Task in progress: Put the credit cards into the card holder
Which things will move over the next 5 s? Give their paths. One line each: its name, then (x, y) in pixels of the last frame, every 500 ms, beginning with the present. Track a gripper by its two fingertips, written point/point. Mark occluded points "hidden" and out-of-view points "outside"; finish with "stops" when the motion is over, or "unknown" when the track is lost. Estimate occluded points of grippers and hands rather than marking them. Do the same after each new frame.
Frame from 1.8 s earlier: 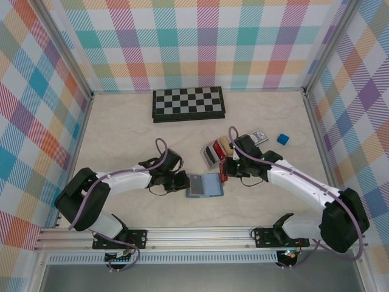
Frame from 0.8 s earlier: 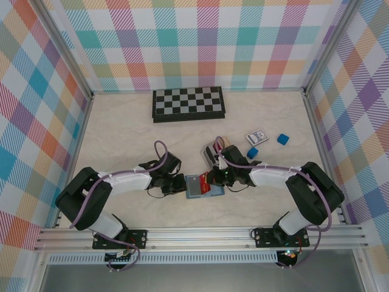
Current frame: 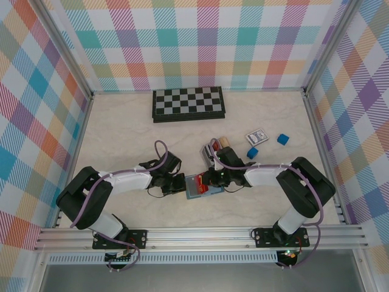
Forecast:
robot's left gripper: (185, 190)/(185, 190) (185, 190)/(185, 190) (186, 189)/(186, 189) (187, 189)/(187, 189) (187, 189)/(187, 189) (185, 181)/(187, 180) (201, 187)/(202, 187) (201, 187)/(201, 187) (199, 179)/(203, 179) (201, 157)/(207, 155) (202, 158)/(208, 156)
robot's right gripper: (201, 182)/(202, 183) (206, 185)/(211, 185) (209, 186)/(211, 186) (204, 187)/(206, 187) (203, 186)/(206, 187) (208, 183)/(209, 183) (209, 186)/(210, 186) (217, 186)/(218, 186) (221, 160)/(227, 160) (226, 143)/(236, 143) (225, 145)/(235, 144)

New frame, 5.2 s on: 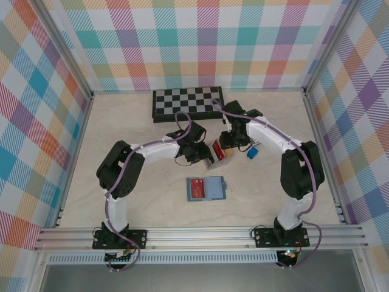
gold credit card: (225, 146) (225, 146) (225, 146) (225, 146) (225, 144) (224, 138) (217, 136) (216, 138) (204, 159) (198, 182) (201, 185)
robot's left gripper: (203, 158)/(208, 156) (204, 157)/(207, 156) (205, 157)/(208, 156) (205, 157)/(208, 155) (205, 157)/(208, 156) (199, 150)/(208, 147) (209, 142)/(213, 136) (211, 138)/(211, 138) (201, 158)/(201, 158) (195, 180)/(195, 180) (199, 183)/(199, 183)
robot's right gripper: (225, 146)/(235, 144) (225, 146)/(234, 144) (226, 144)/(232, 142) (228, 143)/(230, 142) (228, 139)/(228, 139) (230, 134)/(230, 134) (222, 136)/(222, 136) (221, 139)/(222, 139) (223, 160)/(232, 164) (217, 179)/(230, 181) (217, 182)/(227, 183)

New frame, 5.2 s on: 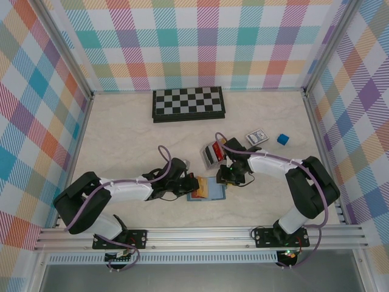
robot's left gripper: (199, 186)/(199, 186) (199, 186)/(199, 186) (198, 186)/(198, 186) (202, 187)/(202, 187) (202, 189)/(205, 188) (203, 190)/(203, 190) (199, 187)/(203, 186) (188, 167)/(195, 164) (186, 162)/(193, 157) (182, 162)/(189, 157) (181, 164)/(188, 159)
robot's right gripper: (219, 183)/(225, 183) (222, 184)/(224, 185) (221, 184)/(224, 185) (221, 185)/(223, 185) (220, 185)/(222, 185) (220, 185)/(221, 185) (223, 182)/(229, 183) (217, 152)/(224, 152) (209, 153)/(215, 151) stops

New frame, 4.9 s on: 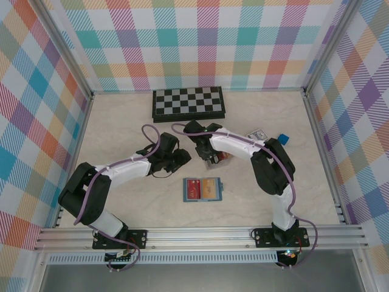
black credit card: (211, 155) (212, 155) (215, 154) (216, 154) (216, 154) (216, 154) (217, 154) (218, 154) (216, 149) (215, 143) (213, 140)
clear box of cards: (217, 153) (219, 153) (222, 151) (223, 151) (224, 151) (224, 151) (225, 151) (226, 151) (227, 150) stops
robot's left gripper: (181, 164)/(188, 159) (181, 165)/(187, 160) (181, 165)/(187, 160) (181, 165)/(188, 160) (181, 165)/(188, 160) (182, 166)/(188, 160) (182, 166)/(188, 160) (182, 166)/(188, 161) (182, 166)/(189, 161) (183, 164)/(190, 159) (194, 150)/(201, 143)
robot's right gripper: (209, 153)/(215, 150) (212, 150)/(215, 149) (214, 148)/(214, 148) (213, 147)/(215, 147) (214, 148)/(216, 148) (214, 152)/(220, 149) (217, 150)/(222, 148) (219, 149)/(222, 148) (220, 148)/(221, 147) (219, 145)/(219, 145) (221, 141)/(221, 141)

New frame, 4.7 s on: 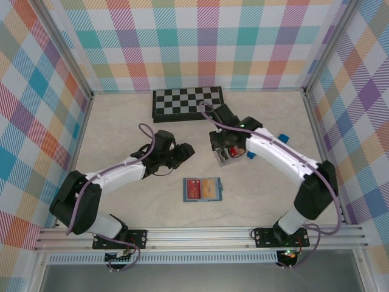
black credit card: (215, 141) (212, 140) (211, 138) (211, 137) (210, 162) (215, 183) (219, 185) (217, 183) (213, 181) stops
robot's left gripper: (185, 158)/(193, 152) (202, 146)/(207, 140) (206, 138)/(206, 138) (206, 138)/(206, 138) (190, 156)/(197, 150) (176, 183)/(187, 178) (181, 189)/(189, 186) (185, 190)/(189, 189) stops
robot's right gripper: (218, 140)/(218, 140) (219, 138)/(219, 138) (218, 136)/(218, 136) (215, 137)/(216, 138) (216, 152)/(217, 152) (220, 184)/(220, 184) (221, 185)/(221, 185) (218, 182)/(218, 182) (213, 180)/(214, 180) stops

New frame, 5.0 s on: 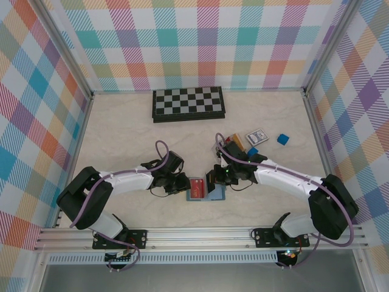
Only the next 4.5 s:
gold credit card: (205, 186) (204, 186) (205, 186) (202, 186) (199, 187) (197, 188) (196, 188) (196, 188) (197, 188) hidden
black credit card: (210, 181) (210, 182) (210, 182) (211, 182) (212, 183) (210, 184) (206, 186) (204, 186) (203, 187) (198, 187)
robot's right gripper: (212, 181)/(212, 181) (211, 181)/(212, 181) (211, 181)/(212, 181) (210, 181)/(211, 181) (219, 171)/(220, 171) (211, 185)/(211, 185) (206, 185)/(206, 186) (203, 187)/(204, 187) (205, 187)/(210, 188) (202, 187)/(204, 187)

